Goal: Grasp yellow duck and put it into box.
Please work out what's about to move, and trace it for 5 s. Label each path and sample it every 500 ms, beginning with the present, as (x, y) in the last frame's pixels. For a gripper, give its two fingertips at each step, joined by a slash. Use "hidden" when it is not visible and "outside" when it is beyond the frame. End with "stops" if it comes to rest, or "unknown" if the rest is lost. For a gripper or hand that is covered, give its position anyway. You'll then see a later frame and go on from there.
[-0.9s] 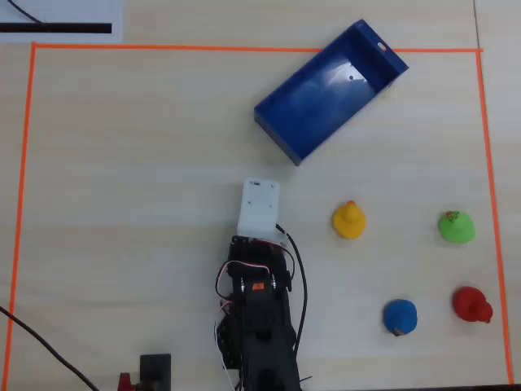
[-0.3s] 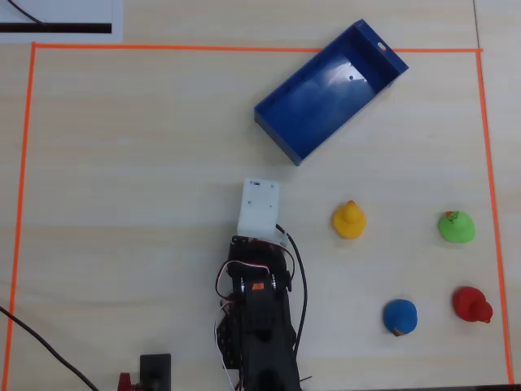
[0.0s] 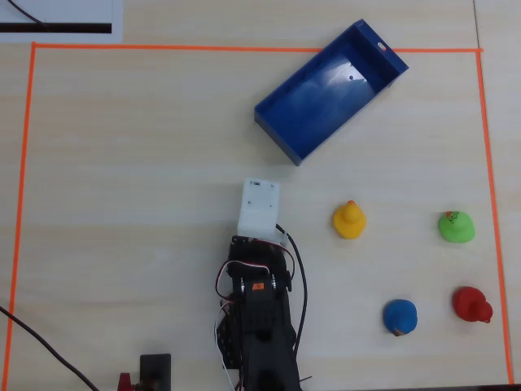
gripper: (252, 240)/(251, 240) (252, 240)/(251, 240) (252, 240)/(251, 240) (252, 240)/(252, 240) (281, 182)/(281, 182) (373, 183)/(361, 166) (366, 213)/(355, 195) (364, 223)/(353, 207) (363, 209)/(360, 204) (315, 123)/(311, 118) (310, 86)/(305, 81)

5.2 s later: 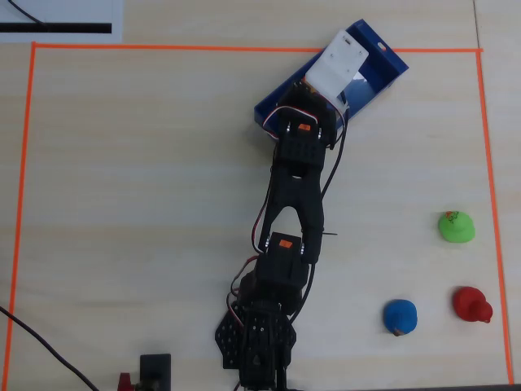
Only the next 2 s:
gripper: (308, 91)/(304, 87) (328, 96)/(309, 75) (342, 77)/(337, 69) (263, 195)/(263, 195) (259, 235)/(259, 235)

